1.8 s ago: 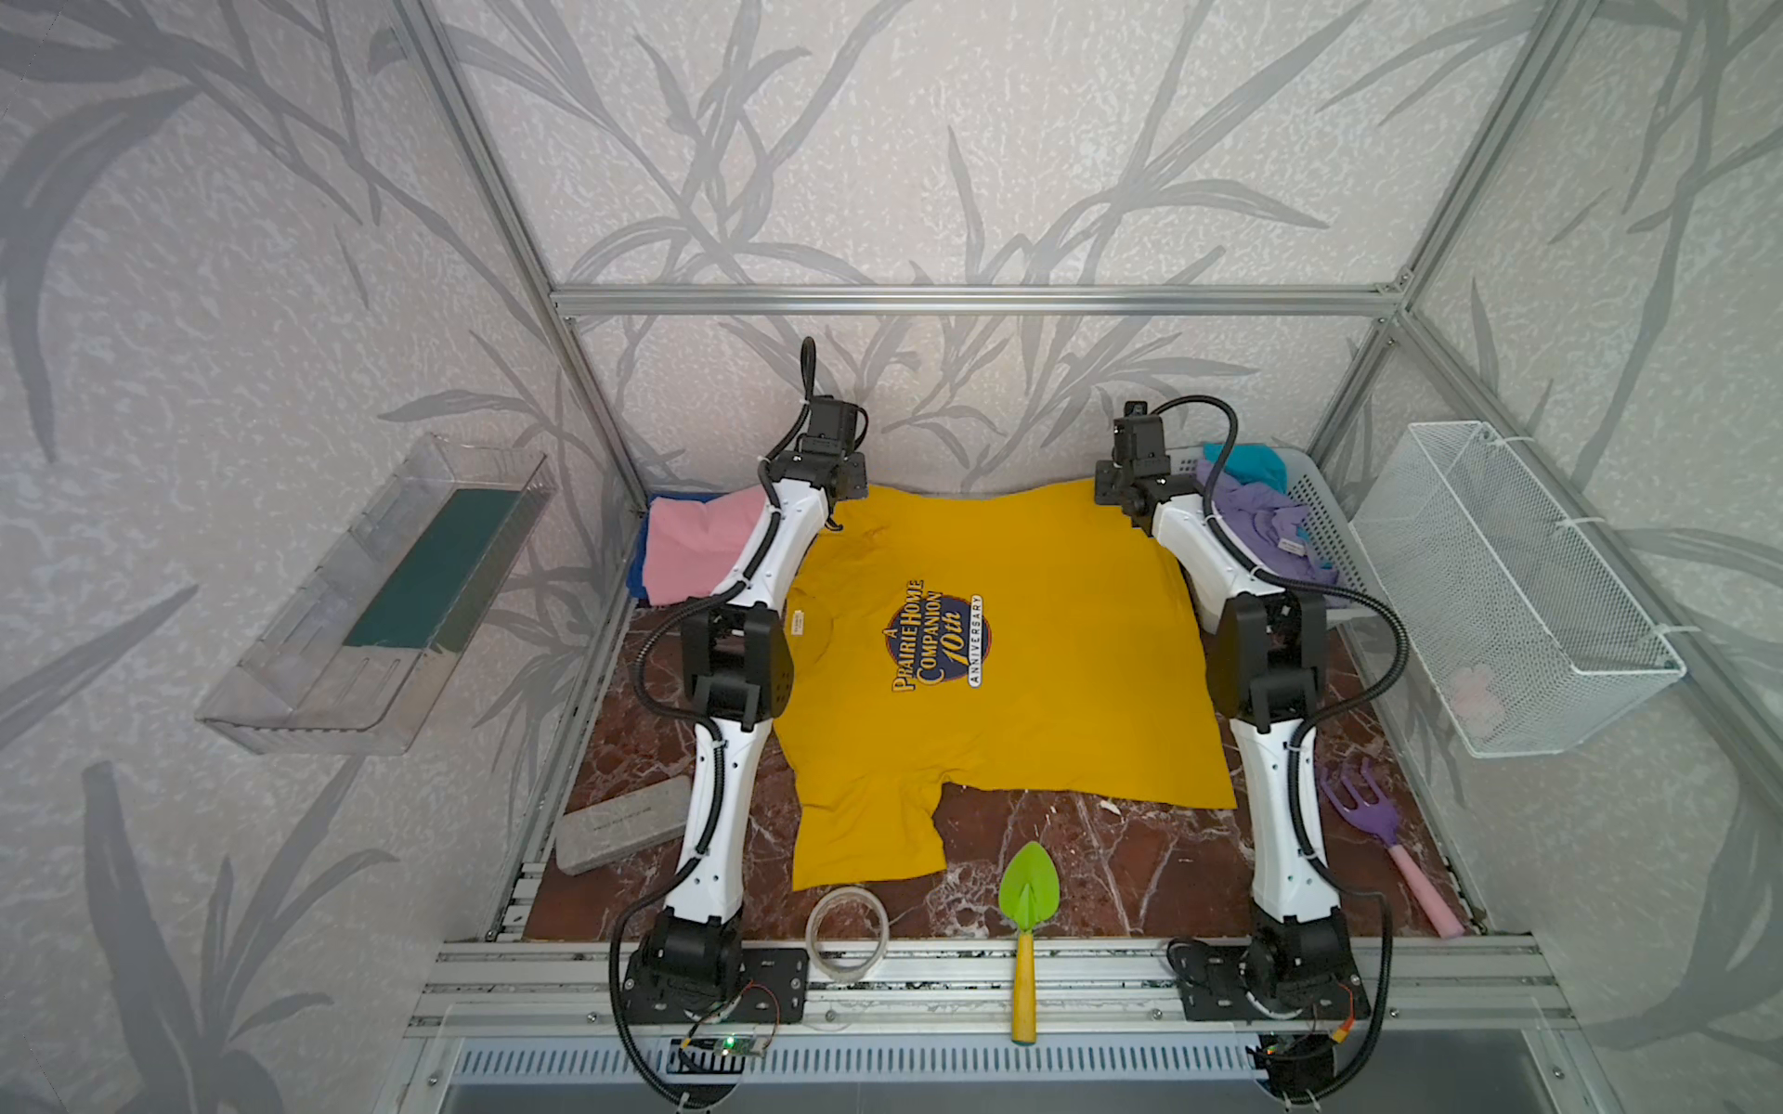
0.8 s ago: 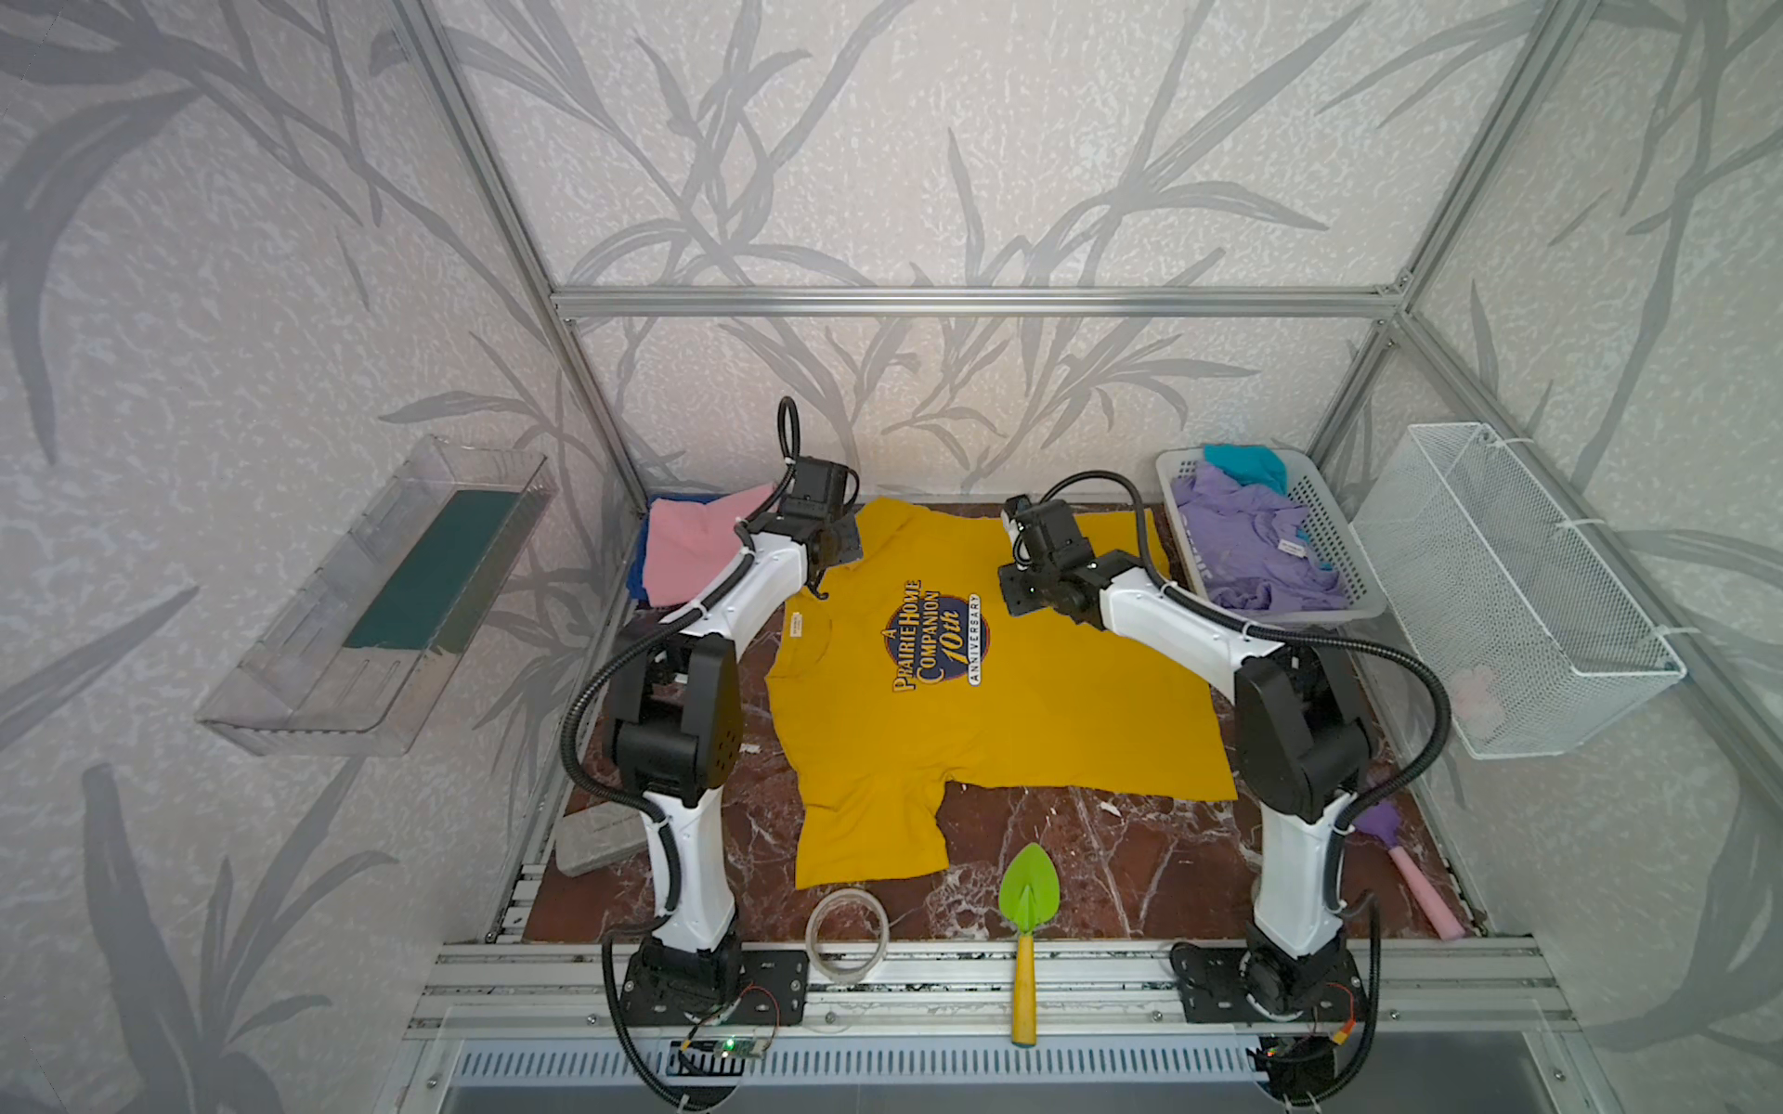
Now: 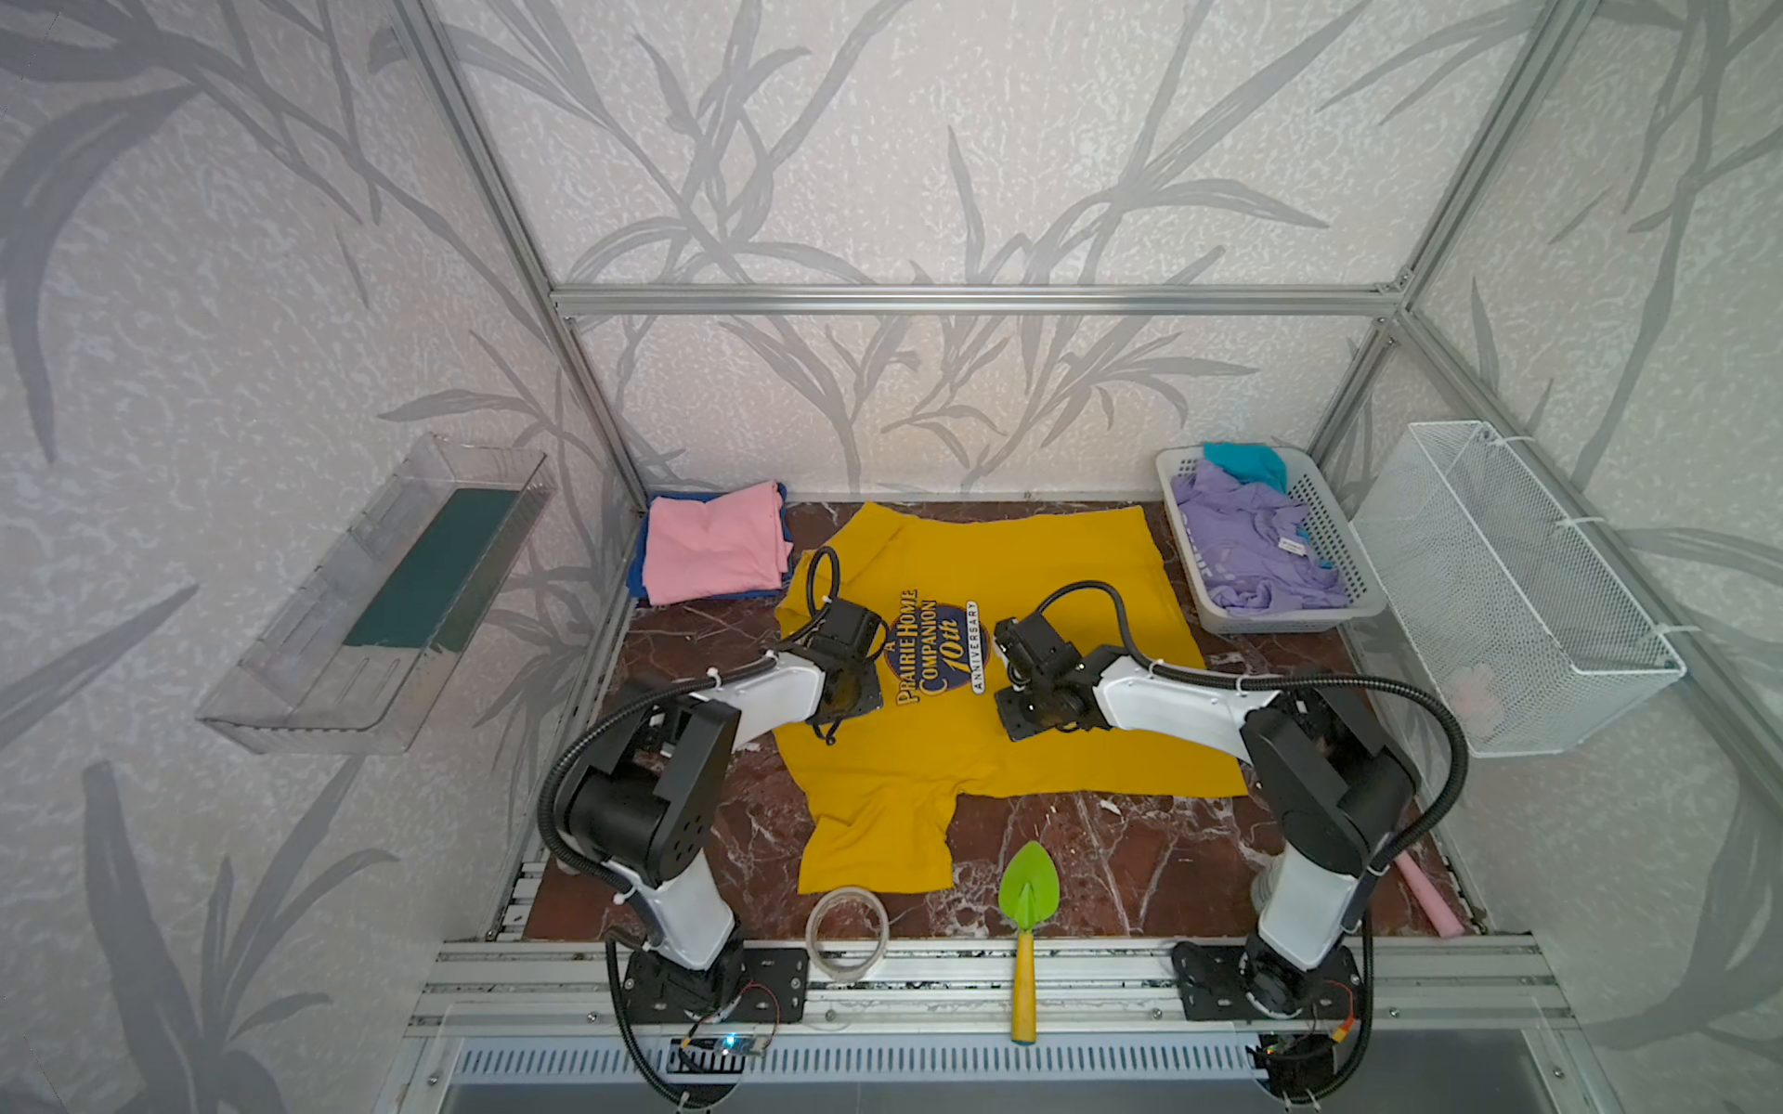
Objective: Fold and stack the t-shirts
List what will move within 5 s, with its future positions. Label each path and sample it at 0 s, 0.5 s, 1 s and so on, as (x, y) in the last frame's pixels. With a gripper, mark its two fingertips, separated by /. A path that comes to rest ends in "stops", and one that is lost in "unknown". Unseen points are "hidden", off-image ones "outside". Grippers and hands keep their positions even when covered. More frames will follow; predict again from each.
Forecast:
left gripper: (844, 716)/(866, 710) (837, 640)/(859, 632) (842, 589)/(863, 583) (839, 576)/(858, 571) (830, 570)/(850, 563) (824, 558)/(842, 551) (819, 548)/(835, 541) (829, 559)/(845, 549) (833, 524)/(847, 515) (831, 524)/(847, 513) (834, 545)/(852, 534)
right gripper: (1006, 730)/(1022, 738) (1017, 728)/(1034, 736) (997, 736)/(1014, 744) (964, 746)/(981, 755) (908, 734)/(925, 747) (860, 719)/(877, 733) (861, 750)/(878, 764) (876, 754)/(893, 768) (891, 763)/(908, 777) stops

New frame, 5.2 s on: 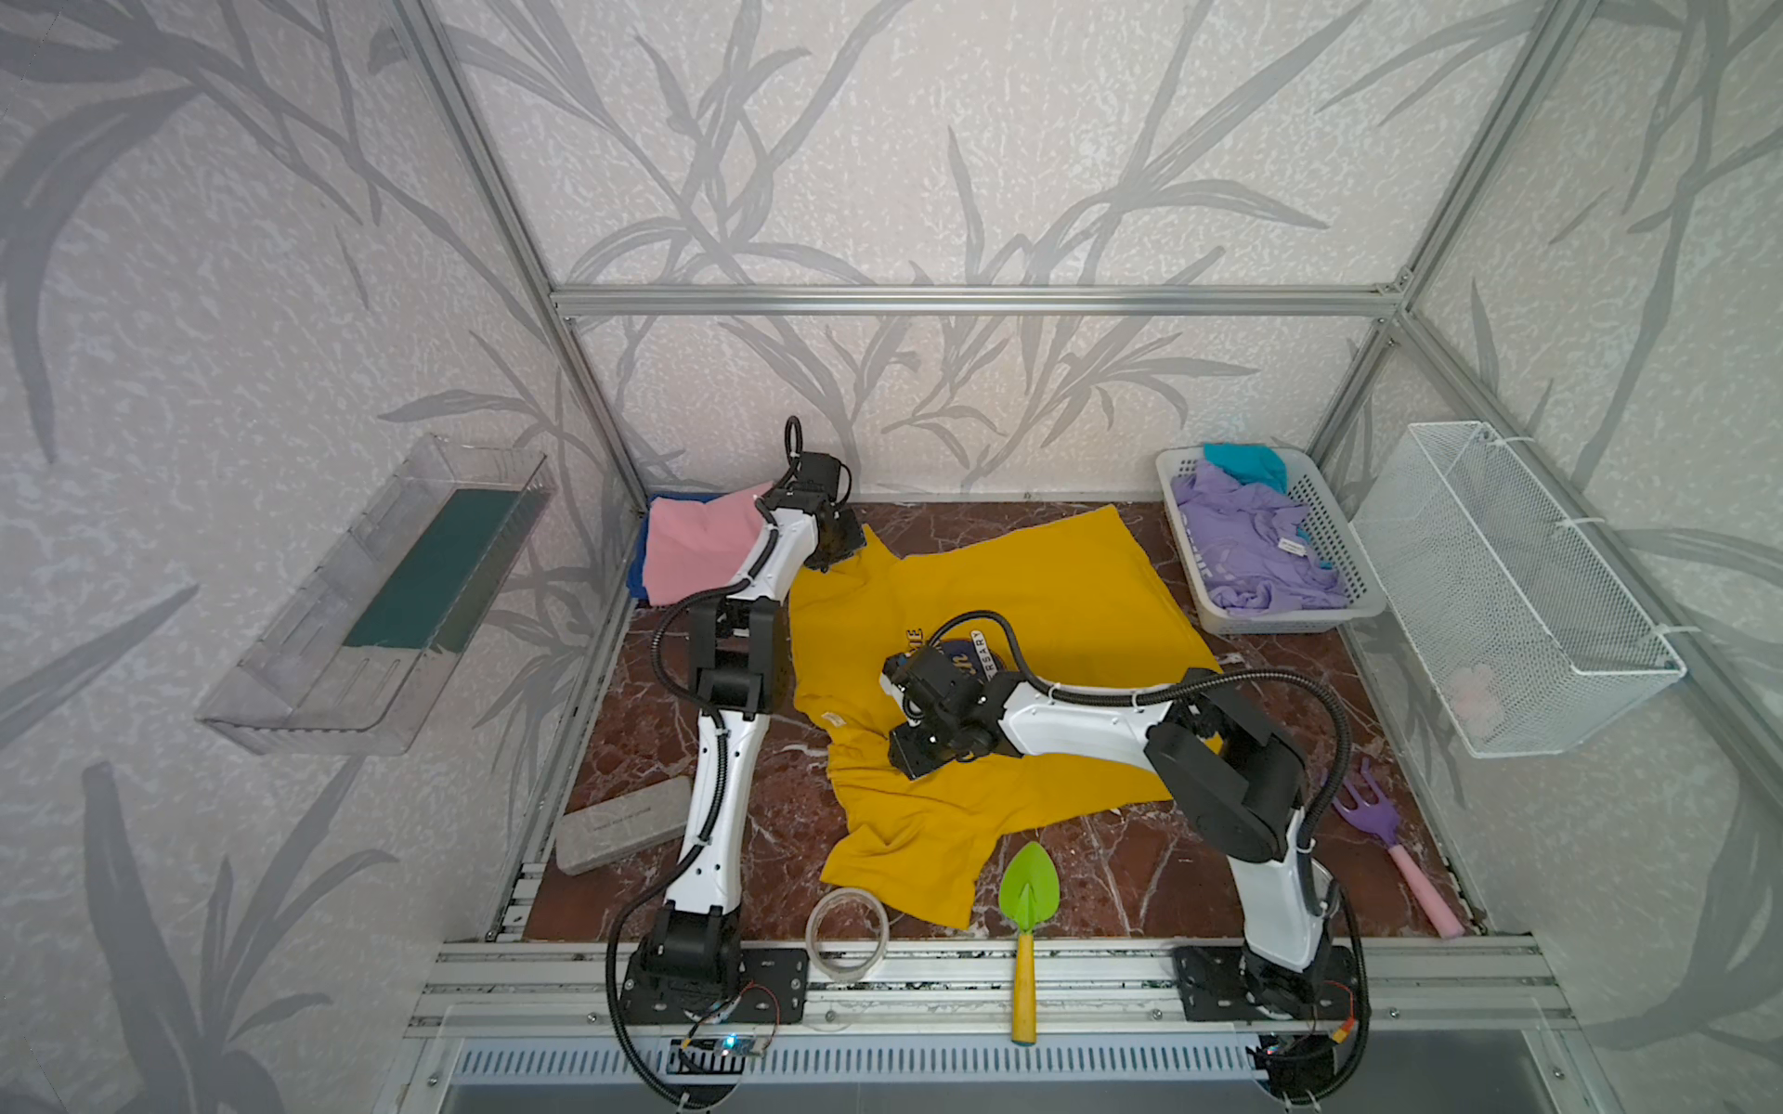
left gripper: (836, 560)/(855, 549) (844, 532)/(864, 519) (840, 487)/(859, 471) (821, 516)/(842, 499) (827, 517)/(849, 503) (830, 530)/(851, 518) (830, 550)/(850, 539) (823, 550)/(841, 539) (813, 549)/(830, 538) stops
right gripper: (894, 763)/(911, 777) (864, 753)/(882, 767) (854, 728)/(873, 742) (997, 626)/(1015, 640) (1054, 549)/(1071, 560) (1065, 539)/(1081, 549) (1080, 540)/(1097, 549) (1091, 539)/(1107, 547) (1100, 538)/(1114, 546) (1094, 516)/(1111, 525) (1075, 521)/(1092, 532)

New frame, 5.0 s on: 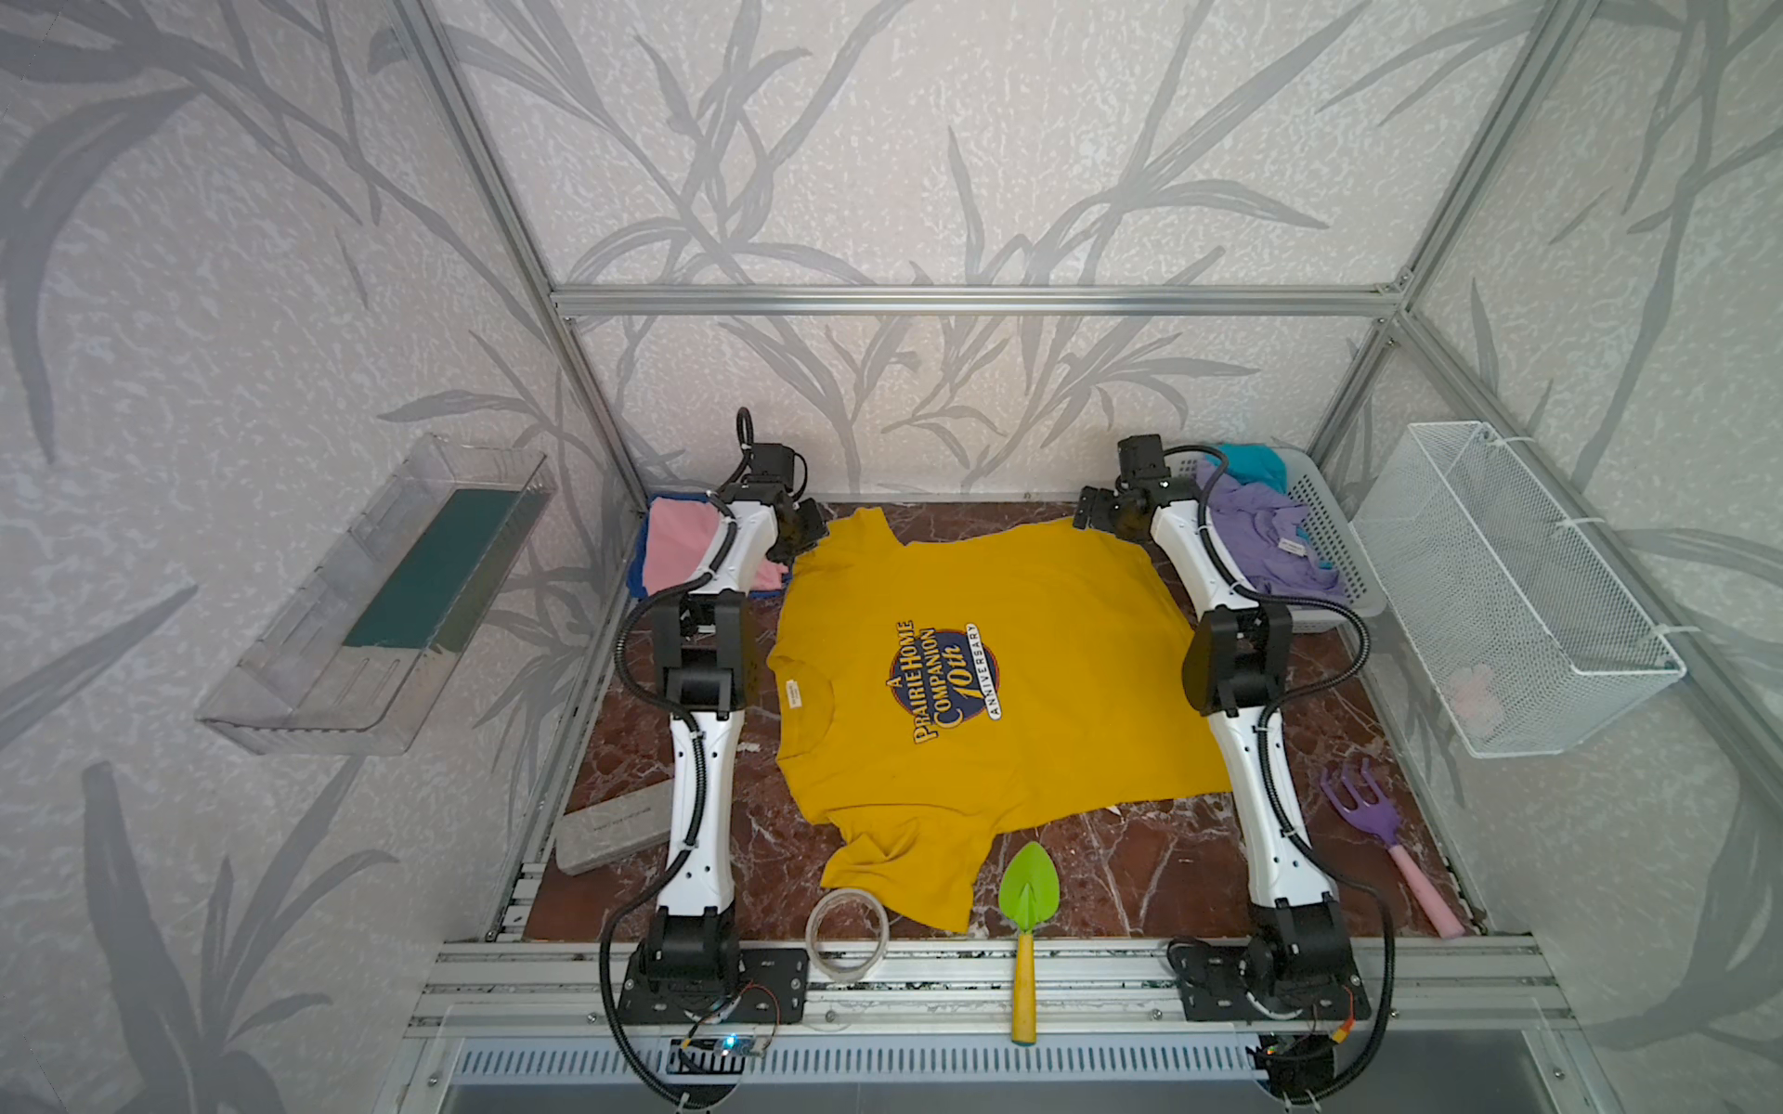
left gripper: (802, 546)/(822, 535) (802, 549)/(822, 538) (809, 546)/(826, 535) (803, 525)/(818, 518) (795, 525)/(809, 519) (788, 544)/(802, 538) (787, 597)/(802, 589) (793, 654)/(813, 642) (815, 674)/(841, 661) (827, 702)/(854, 691) (802, 702)/(827, 691)
right gripper: (1075, 521)/(1092, 532) (1066, 539)/(1081, 549) (1088, 539)/(1102, 547) (1108, 541)/(1120, 550) (1114, 529)/(1125, 537) (1118, 517)/(1129, 526) (1130, 549)/(1142, 558) (1141, 560)/(1153, 570) (1144, 567)/(1159, 580) (1087, 658)/(1103, 669) (1031, 753)/(1047, 764)

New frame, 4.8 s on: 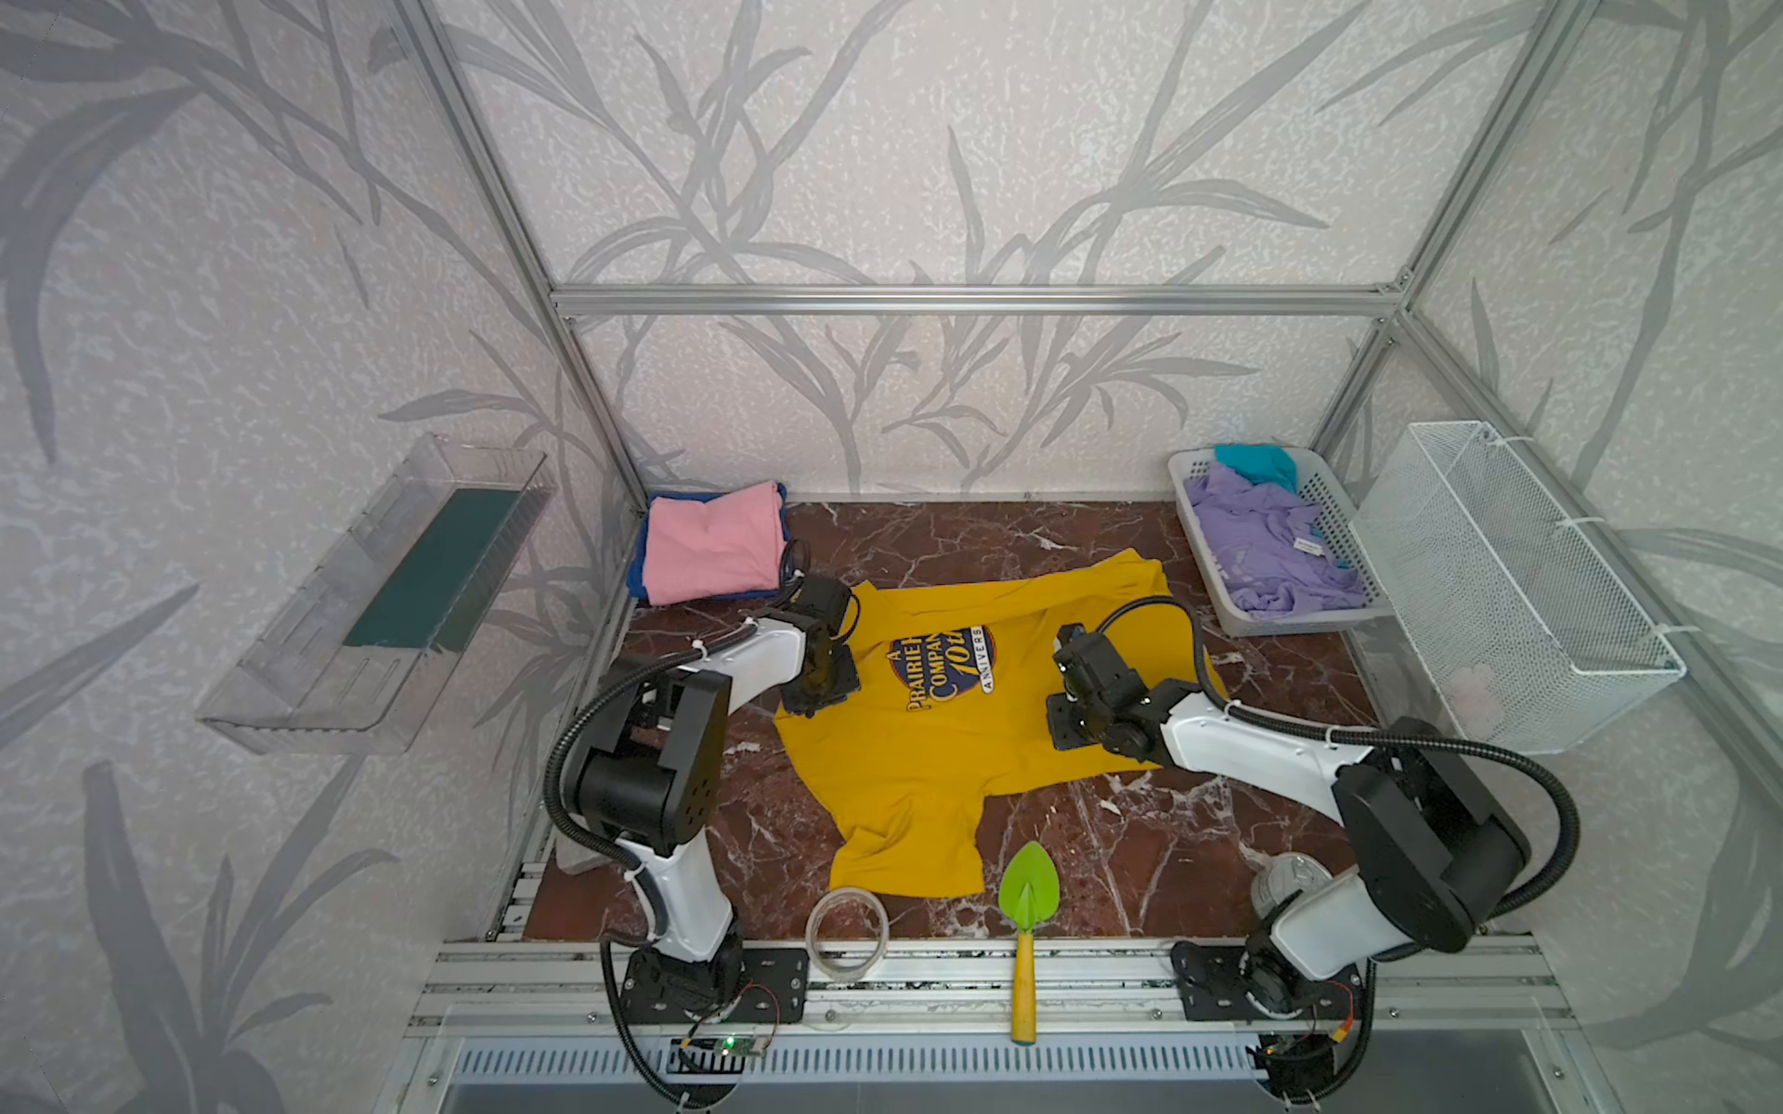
left gripper: (813, 707)/(839, 696) (786, 693)/(811, 682) (821, 616)/(845, 609) (840, 597)/(863, 591) (848, 617)/(870, 610) (867, 680)/(890, 671) (864, 714)/(890, 707) (797, 668)/(822, 657) (805, 699)/(830, 688) (791, 738)/(816, 727) (790, 727)/(816, 716)
right gripper: (1053, 738)/(1070, 749) (997, 774)/(1014, 785) (1045, 665)/(1062, 676) (1067, 626)/(1084, 637) (1072, 633)/(1089, 644) (1077, 643)/(1094, 654) (1040, 658)/(1057, 670) (944, 682)/(961, 693) (880, 699)/(897, 713) (878, 696)/(894, 710) (901, 700)/(918, 714)

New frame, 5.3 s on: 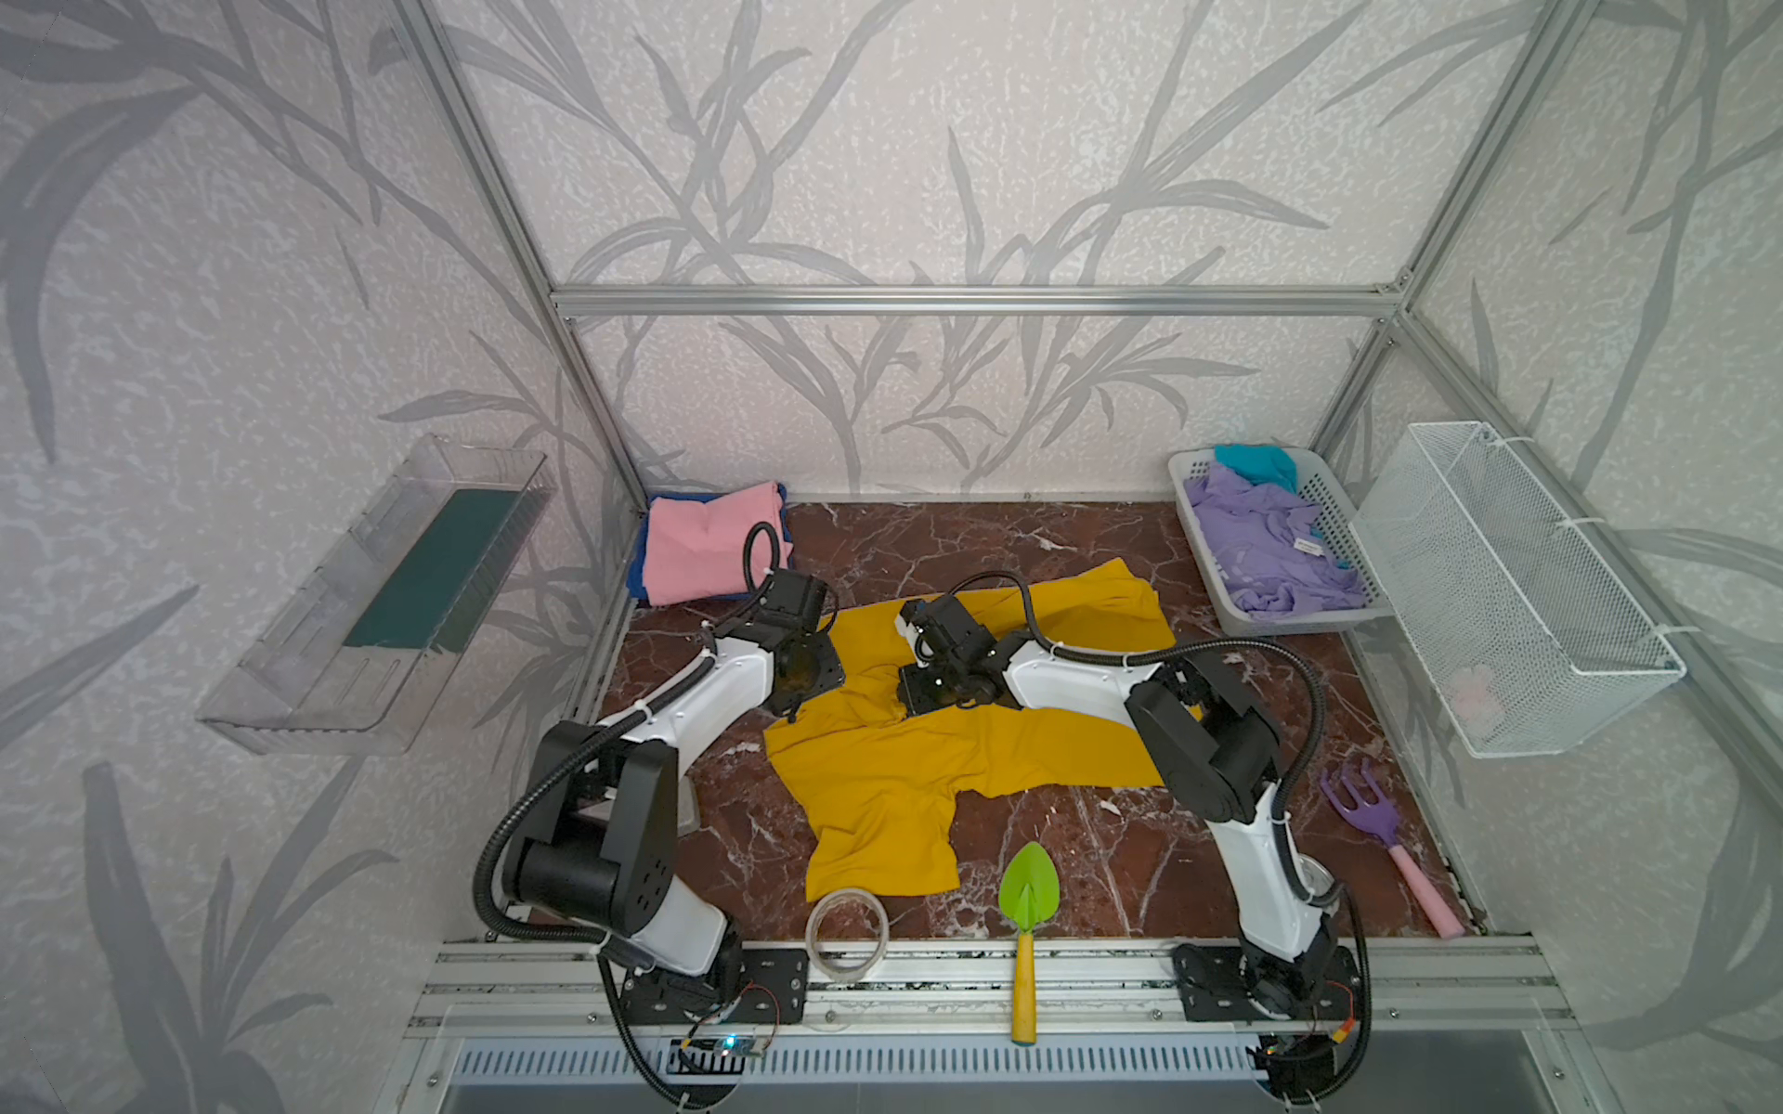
left gripper: (799, 699)/(827, 688) (813, 688)/(839, 677) (803, 694)/(829, 683) (793, 724)/(821, 713) (789, 781)/(817, 769) (804, 735)/(832, 724) (808, 720)/(836, 709) (812, 716)/(839, 704) stops
right gripper: (903, 702)/(919, 716) (903, 699)/(919, 713) (906, 693)/(922, 707) (907, 690)/(924, 704) (913, 698)/(932, 712) (899, 724)/(916, 737) (892, 719)/(909, 732) (902, 714)/(919, 728) (916, 711)/(933, 725) (925, 718)/(942, 732) (935, 730)/(952, 744)

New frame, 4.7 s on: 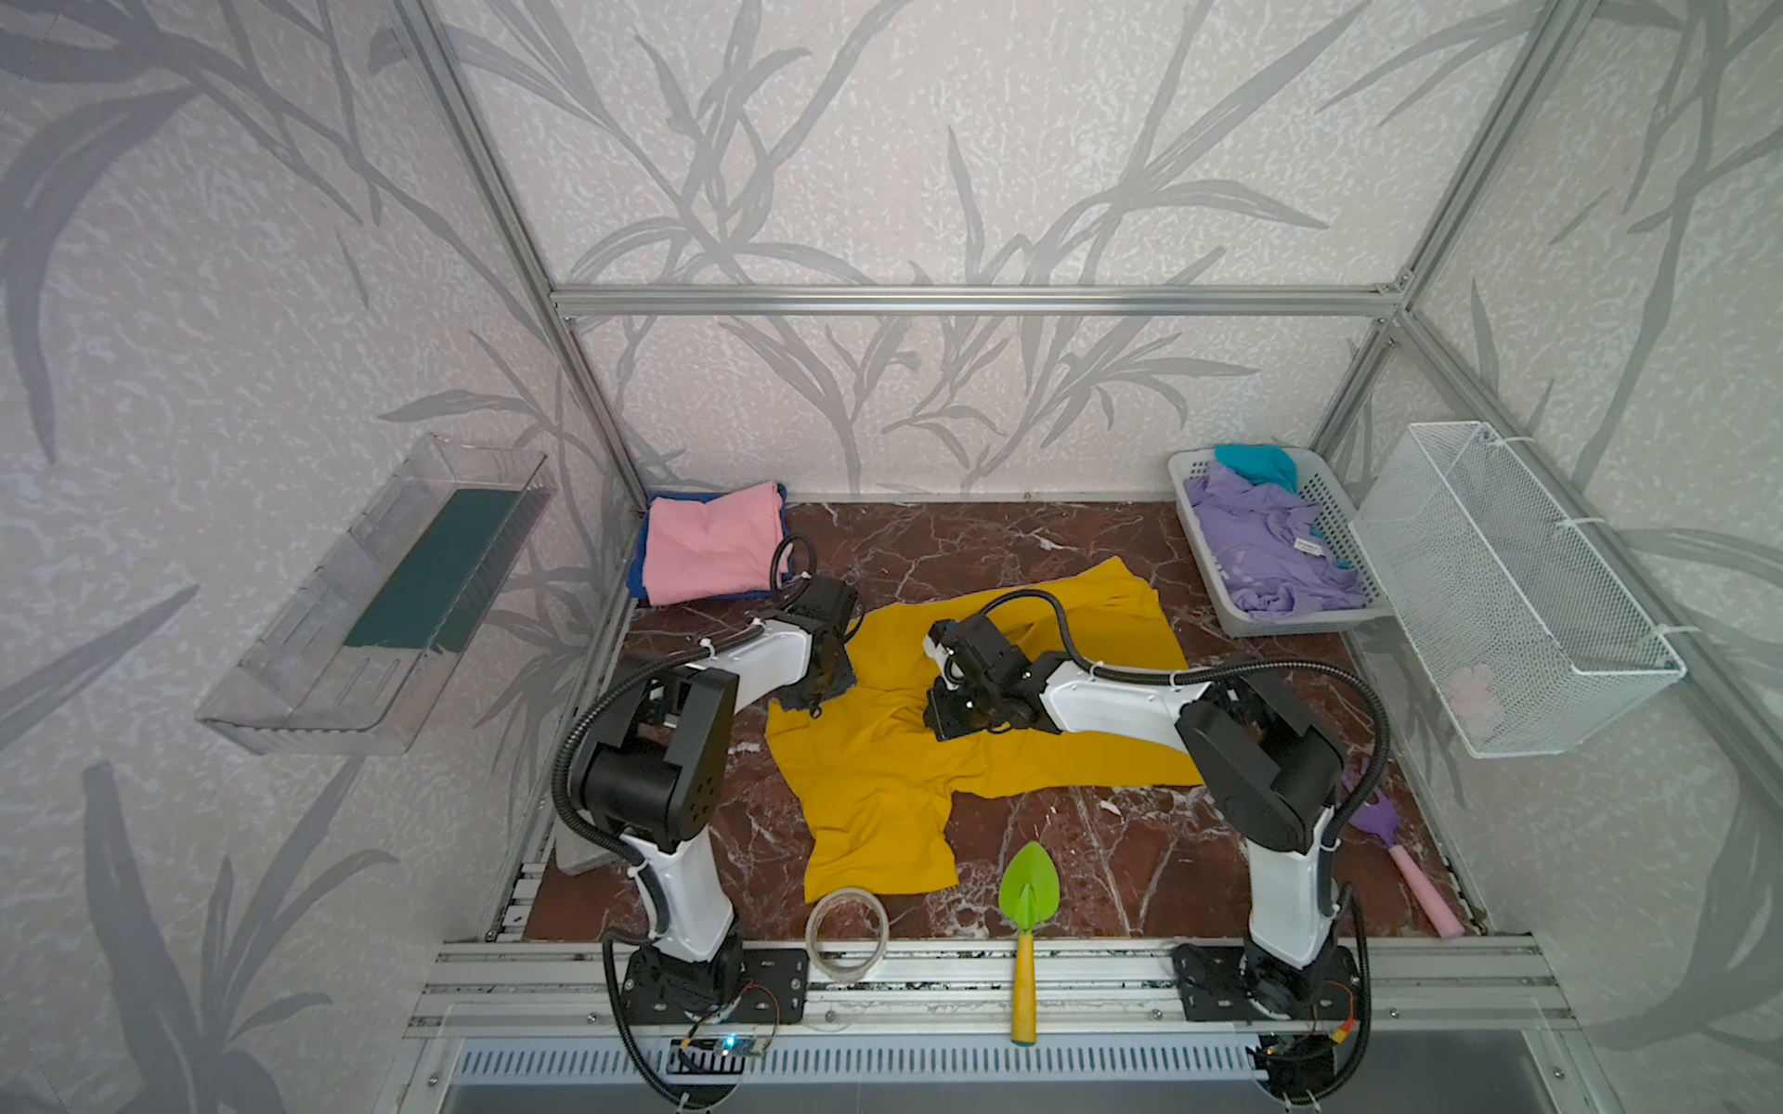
left gripper: (813, 702)/(839, 691) (813, 702)/(839, 691) (811, 704)/(836, 693) (807, 735)/(832, 724) (816, 772)/(841, 761) (816, 766)/(841, 755) (801, 774)/(828, 763) (793, 715)/(820, 704) (812, 662)/(837, 651) (797, 612)/(819, 601) (795, 603)/(819, 592)
right gripper: (928, 724)/(944, 738) (942, 735)/(958, 749) (974, 761)/(991, 772) (950, 742)/(967, 756) (927, 720)/(943, 734) (928, 716)/(944, 730) (936, 721)/(952, 735) (966, 714)/(983, 727) (1040, 688)/(1057, 699) (1051, 721)/(1067, 733) (1058, 640)/(1075, 651)

